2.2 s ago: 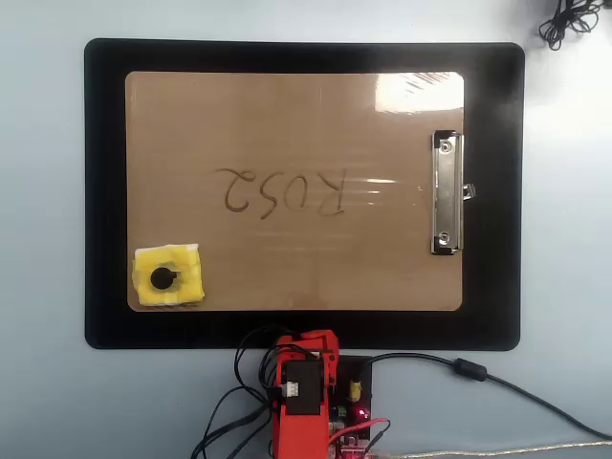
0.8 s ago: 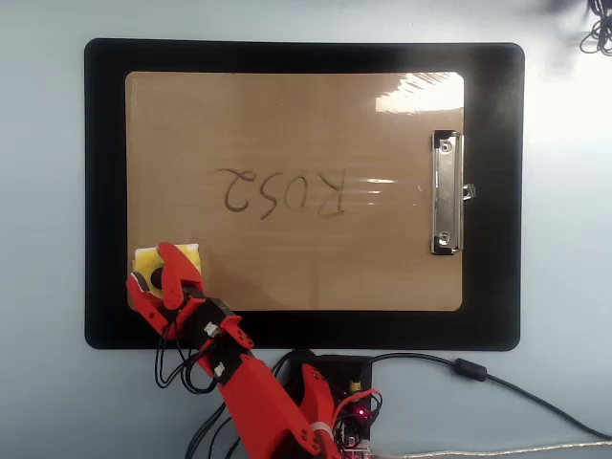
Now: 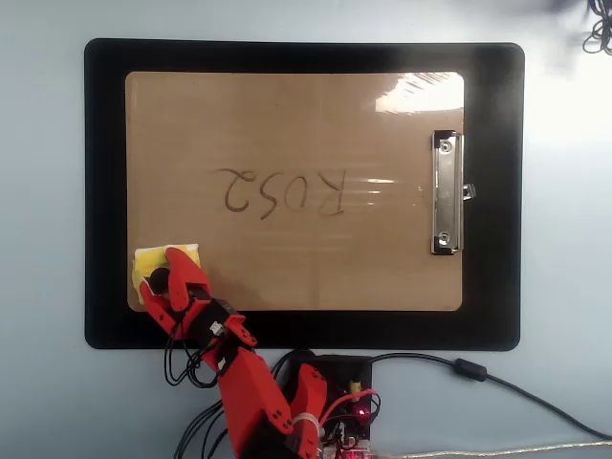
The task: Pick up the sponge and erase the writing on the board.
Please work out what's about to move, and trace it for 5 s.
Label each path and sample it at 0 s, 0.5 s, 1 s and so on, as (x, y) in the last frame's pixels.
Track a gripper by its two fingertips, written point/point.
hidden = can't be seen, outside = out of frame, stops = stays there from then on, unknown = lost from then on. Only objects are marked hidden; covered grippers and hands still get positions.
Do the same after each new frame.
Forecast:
yellow sponge with black knob: (168, 275) (173, 269) (208, 233) (289, 224) (324, 227) (329, 236) (338, 222) (338, 198) (321, 209) (307, 166) (287, 164)
red robot gripper: (144, 281)/(170, 249) (152, 274)/(170, 249) (187, 233)/(206, 218) (274, 216)/(298, 212) (313, 213)/(338, 215) (320, 222)/(344, 225) (331, 207)/(355, 212) (330, 184)/(354, 189) (312, 196)/(336, 198) (297, 152)/(320, 153) (276, 150)/(299, 150)

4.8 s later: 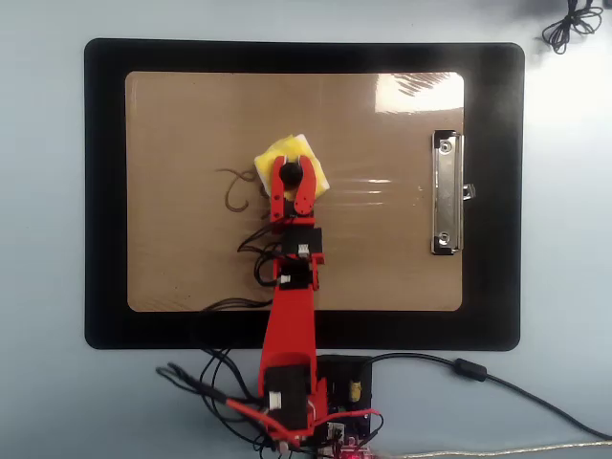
yellow sponge with black knob: (292, 170) (280, 154) (280, 222) (277, 245) (272, 242) (268, 243) (264, 243) (257, 236) (251, 234) (242, 224) (219, 169)
red robot gripper: (280, 157)/(303, 157) (269, 141)/(292, 140) (268, 208)/(291, 206) (264, 231)/(287, 228) (258, 229)/(281, 225) (253, 229)/(276, 224) (248, 229)/(271, 224) (241, 221)/(263, 216) (233, 220)/(255, 214) (224, 211)/(247, 203) (201, 157)/(223, 149)

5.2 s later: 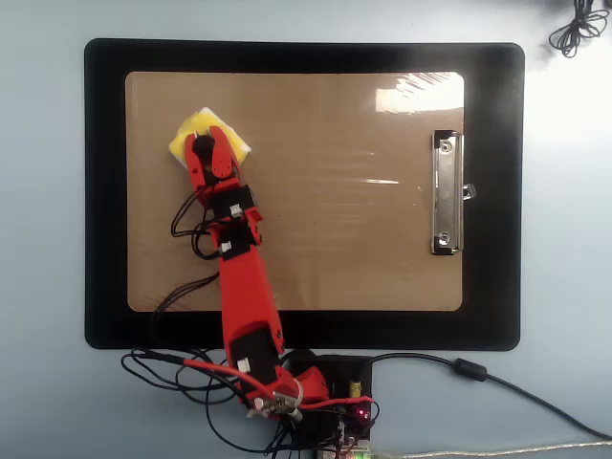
yellow sponge with black knob: (209, 147) (228, 189) (227, 206) (235, 225) (224, 211) (221, 211) (257, 224) (246, 247) (192, 276) (175, 279) (168, 277)
red robot gripper: (191, 135)/(213, 127) (211, 176)/(233, 168) (208, 194)/(230, 186) (216, 213)/(238, 204) (204, 199)/(226, 189) (202, 199)/(224, 189) (238, 210)/(260, 203) (228, 236)/(249, 227) (171, 268)/(191, 254) (196, 281)/(213, 271) (242, 290)/(256, 287)

